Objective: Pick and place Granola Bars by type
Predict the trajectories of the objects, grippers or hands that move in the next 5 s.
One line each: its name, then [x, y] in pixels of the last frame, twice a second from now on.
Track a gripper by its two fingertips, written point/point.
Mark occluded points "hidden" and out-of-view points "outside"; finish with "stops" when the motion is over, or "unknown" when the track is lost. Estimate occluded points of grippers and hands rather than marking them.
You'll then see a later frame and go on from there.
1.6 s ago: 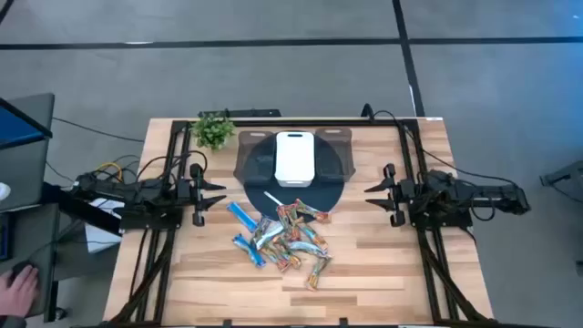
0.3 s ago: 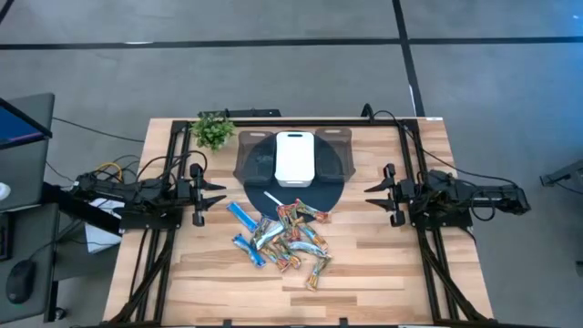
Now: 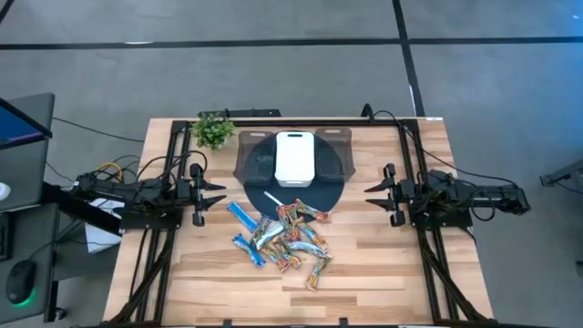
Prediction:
robot's left gripper: [226, 188]/[226, 196] [226, 187]/[226, 194] [227, 187]/[227, 192] [224, 181]/[224, 186] [222, 176]/[222, 179] [222, 183]/[220, 186] [206, 176]/[202, 180] [200, 167]/[197, 173] [212, 172]/[209, 179] [224, 174]/[223, 181] [226, 176]/[225, 182]
robot's right gripper: [365, 200]/[364, 192] [365, 200]/[364, 192] [365, 200]/[364, 192] [367, 198]/[365, 192] [369, 187]/[367, 184] [386, 169]/[382, 166] [367, 170]/[365, 164] [348, 172]/[346, 164] [325, 199]/[325, 192] [316, 217]/[318, 211] [312, 216]/[315, 208]

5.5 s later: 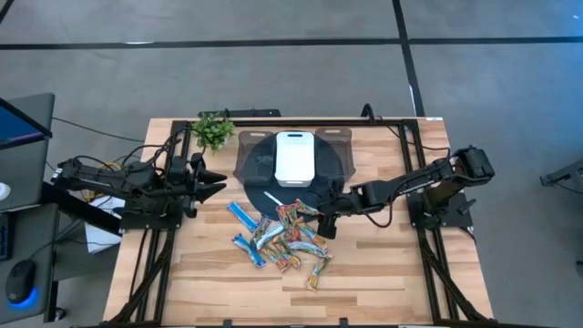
red granola bar: [312, 211] [311, 211] [310, 210] [310, 210] [310, 210] [308, 211] [303, 211] [302, 197] [332, 161] stops
robot's left gripper: [228, 177]/[227, 183] [230, 179]/[230, 185] [230, 179]/[230, 185] [230, 179]/[230, 185] [232, 180]/[232, 186] [232, 180]/[232, 186] [232, 179]/[232, 185] [232, 182]/[233, 188] [232, 182]/[233, 188] [232, 183]/[233, 188] [233, 198]/[233, 204]
robot's right gripper: [312, 216]/[314, 205] [307, 216]/[309, 208] [310, 214]/[312, 207] [311, 216]/[312, 209] [309, 220]/[311, 215] [309, 219]/[310, 216] [304, 223]/[305, 220] [303, 199]/[305, 196] [333, 154]/[335, 152] [333, 157]/[336, 155] [327, 157]/[335, 148]

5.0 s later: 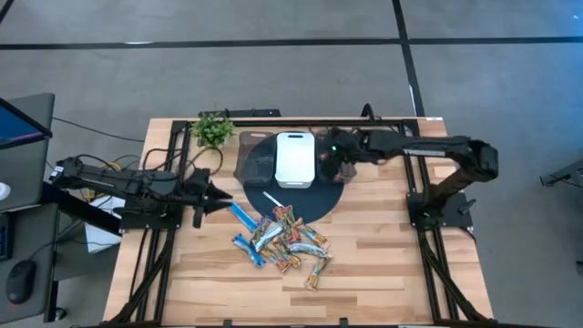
blue granola bar: [249, 251] [249, 251] [249, 251] [249, 251] [249, 251] [248, 252] [252, 226] [252, 178] [253, 161] [256, 164] [258, 165]
robot's left gripper: [233, 198]/[233, 204] [242, 227]/[241, 233] [251, 243]/[248, 249] [251, 241]/[247, 251] [245, 241]/[241, 250] [241, 249]/[240, 252] [251, 237]/[251, 240] [242, 166]/[245, 168] [250, 165]/[254, 169] [258, 168]/[262, 173] [264, 196]/[264, 202]
robot's right gripper: [327, 157]/[335, 148] [327, 168]/[332, 158] [334, 171]/[338, 161] [334, 171]/[338, 162] [333, 175]/[336, 166] [333, 175]/[336, 167] [333, 174]/[336, 167] [332, 173]/[335, 166] [332, 172]/[334, 164] [329, 179]/[332, 171] [318, 217]/[319, 210]

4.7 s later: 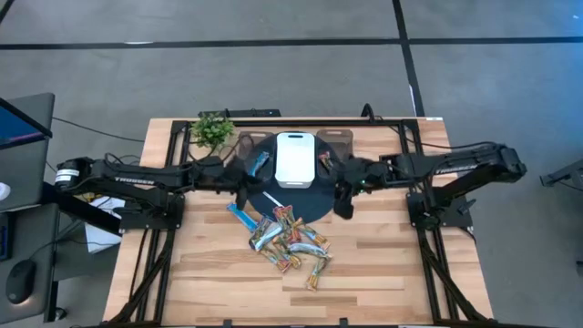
orange and silver granola bar: [312, 235] [312, 235] [312, 235] [311, 234] [310, 233] [304, 209] [299, 172] [295, 156] [295, 165] stops
robot's left gripper: [264, 182]/[265, 188] [263, 197]/[263, 203] [260, 201]/[260, 208] [258, 202]/[258, 209] [258, 202]/[258, 209] [257, 201]/[258, 208] [258, 198]/[259, 205] [258, 197]/[259, 203] [258, 195]/[259, 201] [249, 210]/[247, 217] [246, 211]/[243, 219]
robot's right gripper: [323, 194]/[324, 187] [312, 229]/[314, 222] [309, 238]/[312, 229] [312, 241]/[317, 230] [312, 237]/[315, 233] [305, 214]/[308, 210] [299, 152]/[302, 150] [294, 154]/[297, 152] [292, 155]/[299, 149] [309, 186]/[313, 175] [319, 190]/[322, 179]

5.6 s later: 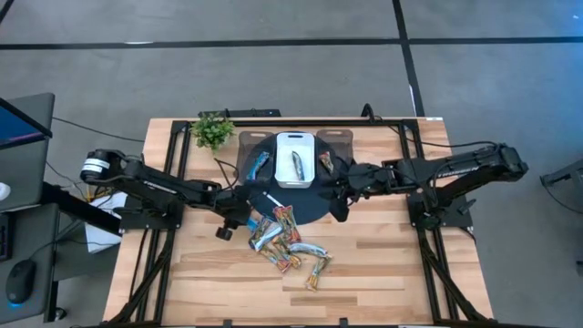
blue granola bar: [242, 217] [247, 215] [256, 200] [255, 157] stops
robot's left gripper: [247, 218]/[244, 225] [246, 218]/[246, 220] [262, 207]/[262, 207] [253, 154]/[253, 154] [254, 144]/[258, 149] [264, 164]/[267, 172] [265, 171]/[268, 179] [258, 184]/[260, 193] [256, 197]/[256, 206] stops
robot's right gripper: [318, 195]/[321, 186] [319, 194]/[322, 186] [320, 194]/[323, 187] [320, 193]/[323, 186] [322, 194]/[325, 187] [327, 217]/[329, 210] [310, 238]/[311, 231] [292, 234]/[294, 228] [284, 226]/[287, 221] [288, 224]/[292, 218] [290, 229]/[294, 224]

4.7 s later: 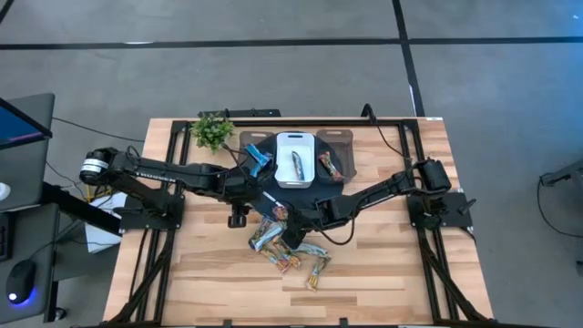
red granola bar: [291, 223] [291, 225] [291, 231] [299, 216] [331, 159] [332, 154] [333, 149] [336, 156] stops
silver and blue granola bar: [269, 236] [265, 239] [258, 244] stops
robot's left gripper: [253, 198]/[252, 207] [255, 197]/[255, 206] [256, 197]/[256, 206] [258, 194]/[258, 203] [262, 190]/[263, 200] [267, 186]/[270, 194] [276, 190]/[278, 199] [292, 208]/[292, 217] [319, 239]/[317, 248] [312, 245]/[310, 255] [308, 243]/[307, 252]
robot's right gripper: [289, 227]/[293, 221] [289, 236]/[293, 231] [296, 234]/[297, 232] [300, 217]/[301, 216] [341, 152]/[341, 152] [345, 147]/[348, 145] [330, 149]/[339, 139] [341, 165]/[346, 153] [372, 191]/[376, 179] [377, 202]/[379, 191] [377, 202]/[379, 192]

